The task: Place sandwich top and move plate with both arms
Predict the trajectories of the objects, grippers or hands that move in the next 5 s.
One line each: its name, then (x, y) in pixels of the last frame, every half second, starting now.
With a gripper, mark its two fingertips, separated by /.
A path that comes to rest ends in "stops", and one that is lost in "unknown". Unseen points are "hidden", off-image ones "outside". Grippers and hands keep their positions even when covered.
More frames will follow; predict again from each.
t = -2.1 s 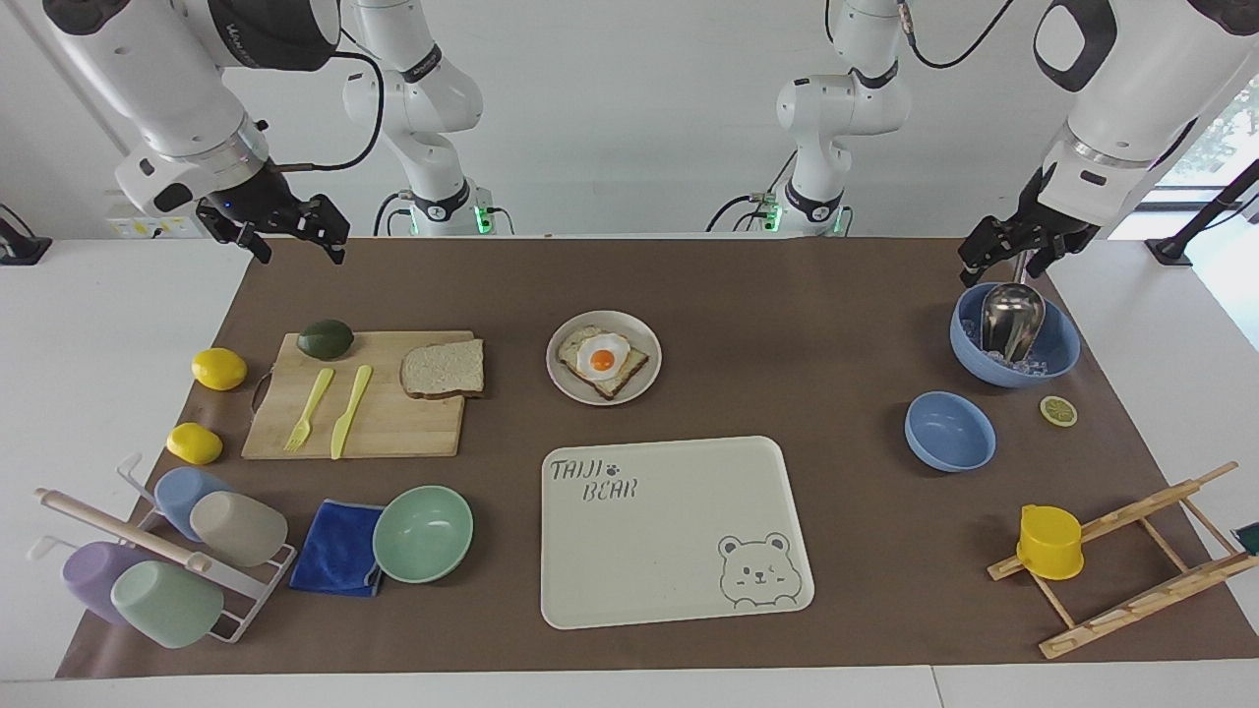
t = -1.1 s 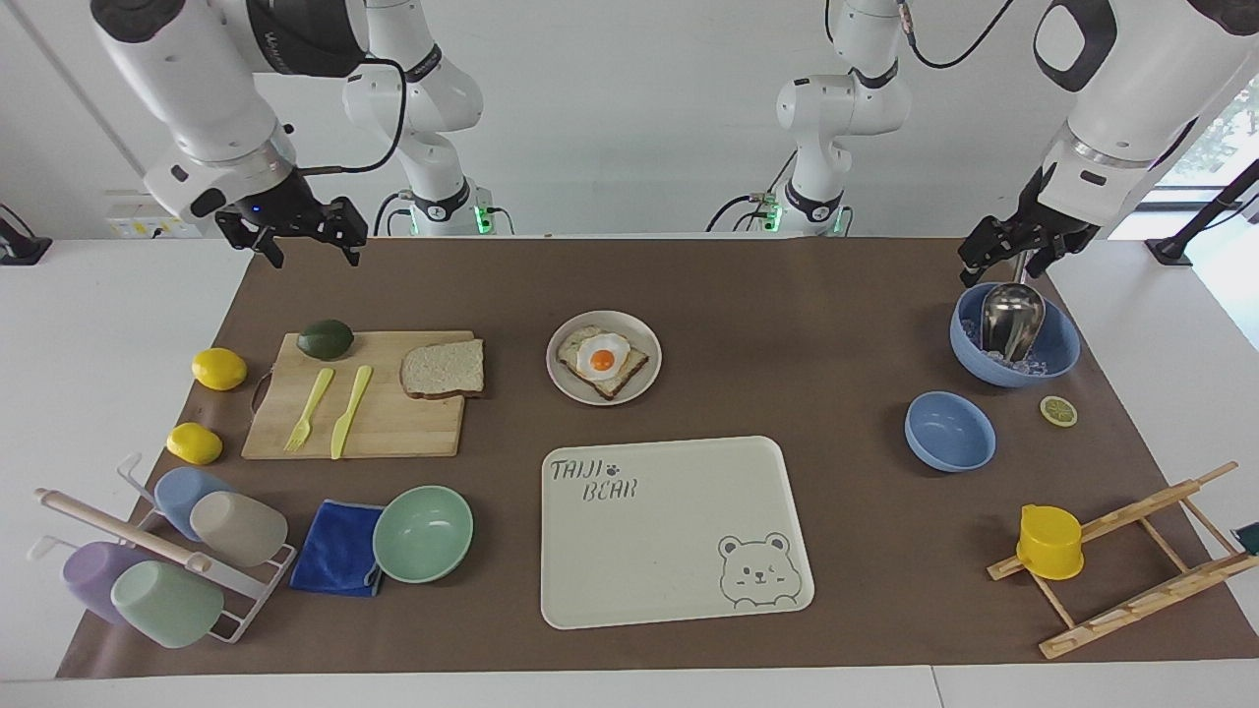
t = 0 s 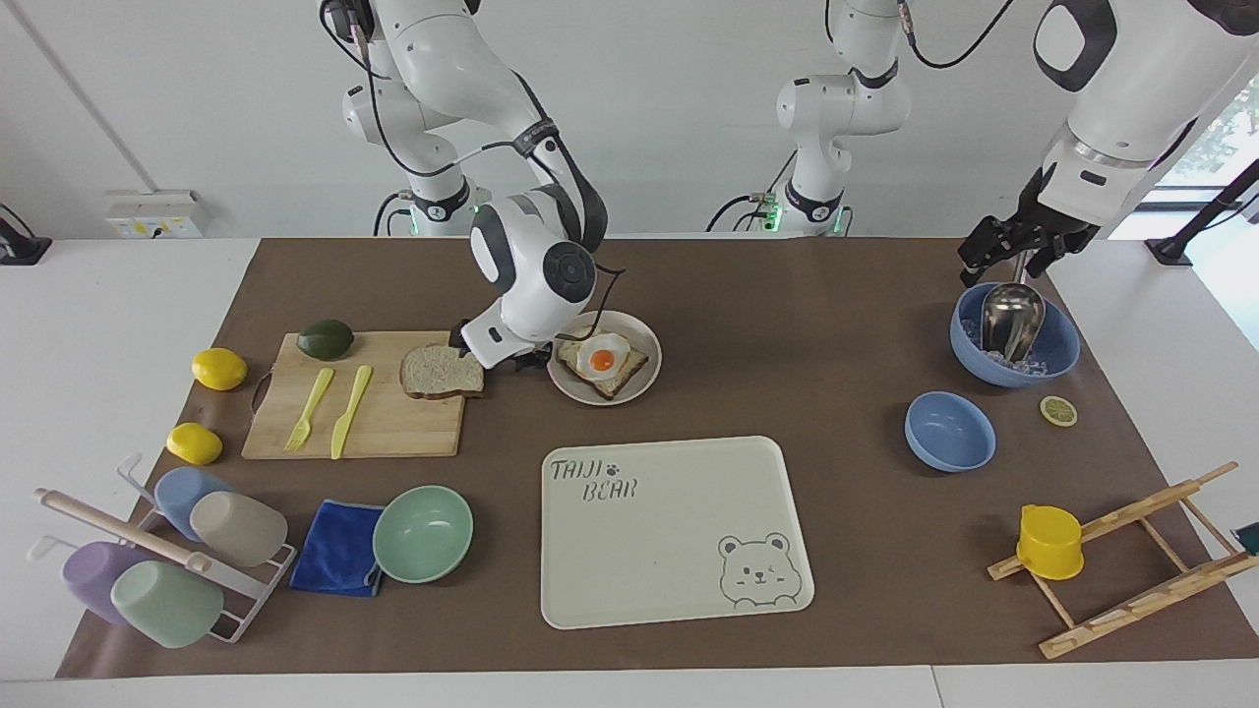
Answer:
plain bread slice: (443, 368) (443, 368) (443, 368) (442, 368) (442, 369) (477, 360) (551, 352) (575, 359) (586, 358) stops
robot's right gripper: (464, 353)/(515, 366) (459, 357)/(502, 369) (463, 359)/(497, 368) (453, 359)/(487, 368) (461, 359)/(473, 362) (497, 337)/(503, 339) (569, 330)/(575, 332) (595, 342)/(601, 343) (609, 340)/(615, 341) (608, 340)/(627, 345) (598, 332)/(641, 342)

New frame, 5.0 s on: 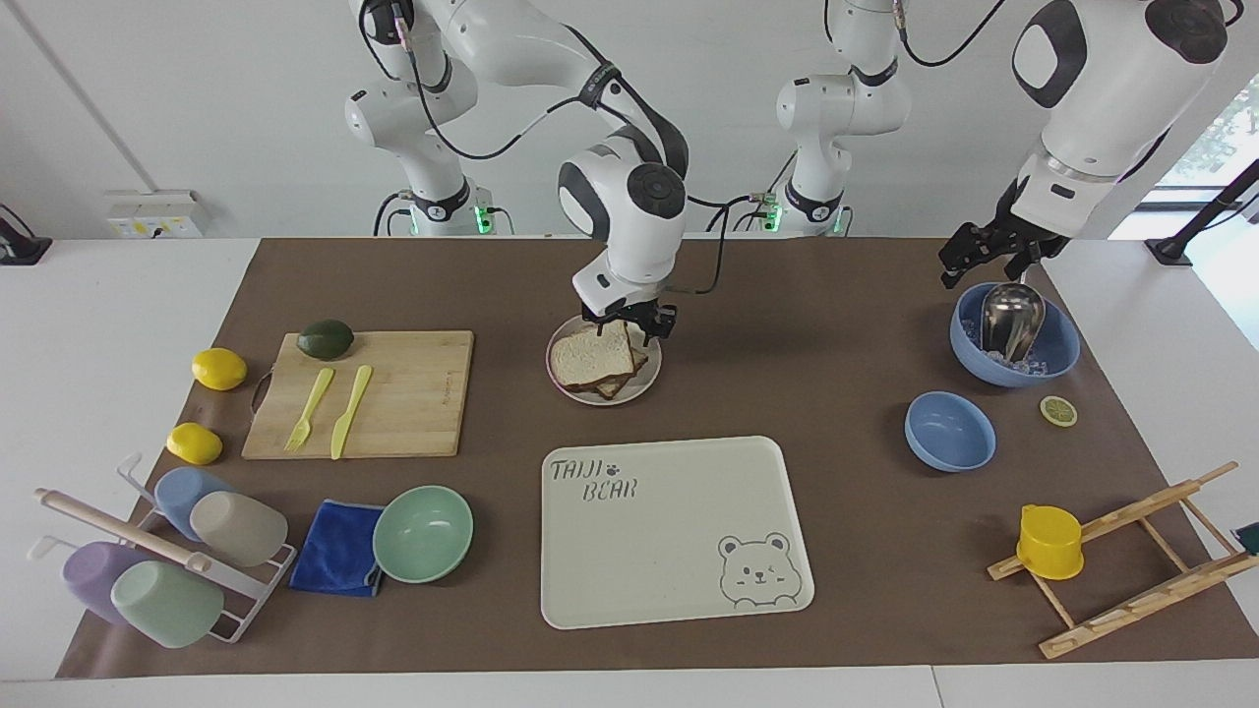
robot's left gripper: (951, 283)/(1010, 275) (897, 312)/(951, 309) (781, 358)/(831, 359) (681, 377)/(730, 379) (662, 368)/(710, 373) (659, 356)/(705, 366) (653, 355)/(687, 362) (645, 361)/(673, 365) (649, 362)/(662, 363) stops
robot's right gripper: (601, 332)/(643, 342) (502, 328)/(559, 342) (368, 300)/(428, 311) (311, 275)/(371, 283) (297, 294)/(360, 298) (276, 293)/(339, 296) (255, 291)/(321, 292) (253, 282)/(318, 286) stops

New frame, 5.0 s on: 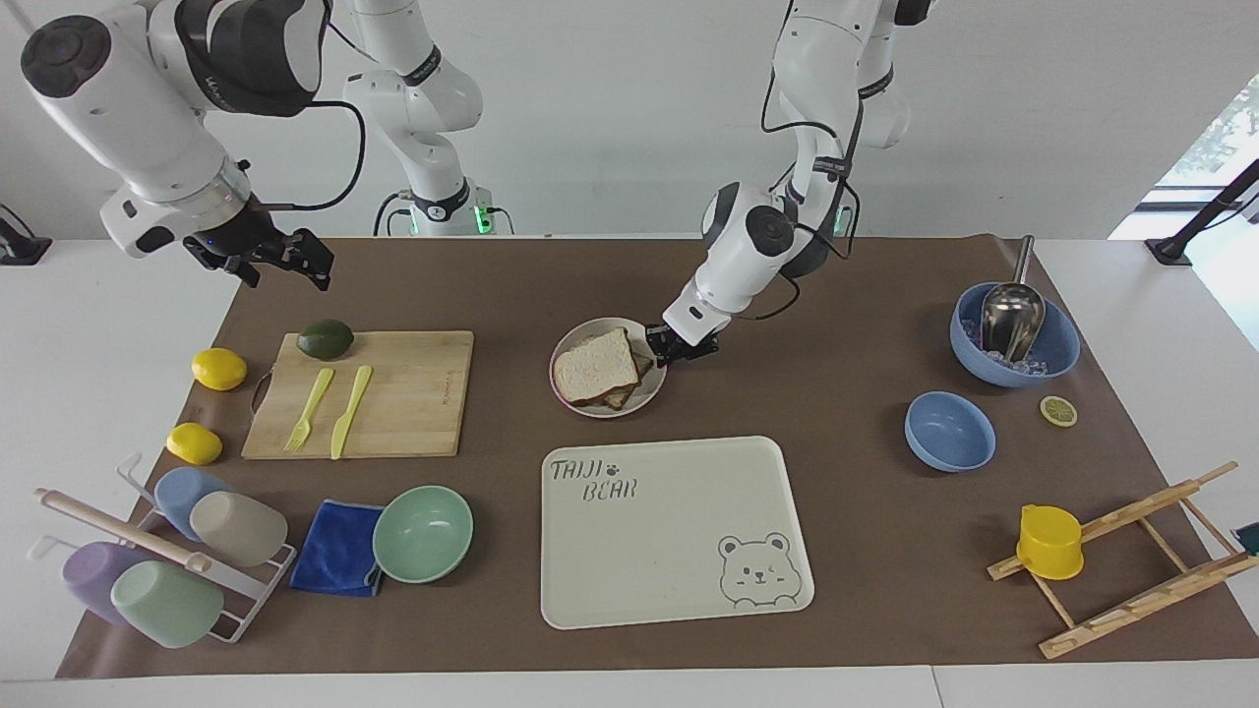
plain bread slice: (596, 366) (637, 396) (679, 463) (676, 513) (659, 512) stops
round white plate: (608, 368) (646, 392) (685, 458) (683, 508) (668, 511) stops
bread slice with fried egg: (606, 372) (645, 400) (683, 466) (681, 516) (668, 516) stops
robot's left gripper: (659, 365)/(661, 365) (705, 386)/(707, 386) (748, 449)/(750, 449) (746, 497)/(748, 497) (724, 497)/(726, 496) (714, 496)/(738, 496) (731, 491)/(780, 490) (860, 422)/(914, 418) (929, 314)/(990, 312) (921, 252)/(983, 252) (922, 278)/(982, 276)

